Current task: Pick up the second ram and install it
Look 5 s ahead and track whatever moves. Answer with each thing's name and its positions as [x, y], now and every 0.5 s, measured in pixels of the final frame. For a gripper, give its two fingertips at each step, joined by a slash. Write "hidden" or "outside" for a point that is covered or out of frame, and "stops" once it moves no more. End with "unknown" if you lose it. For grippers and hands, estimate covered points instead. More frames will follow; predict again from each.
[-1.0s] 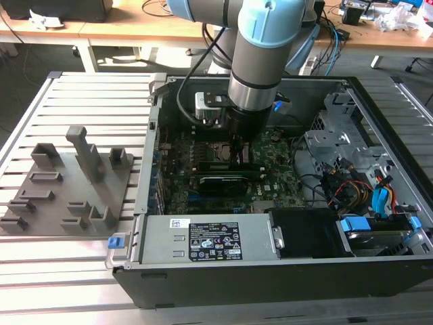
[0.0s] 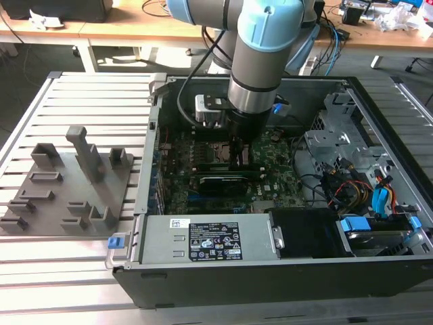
gripper: [223, 171]/[224, 175] [224, 160]/[225, 164] [228, 153]/[228, 153] [228, 153]/[228, 153] [228, 153]/[228, 153] [236, 155]/[236, 155] [247, 165]/[247, 165] [246, 169]/[246, 169] [240, 167]/[240, 167] [219, 167]/[219, 167] [202, 168]/[202, 168]

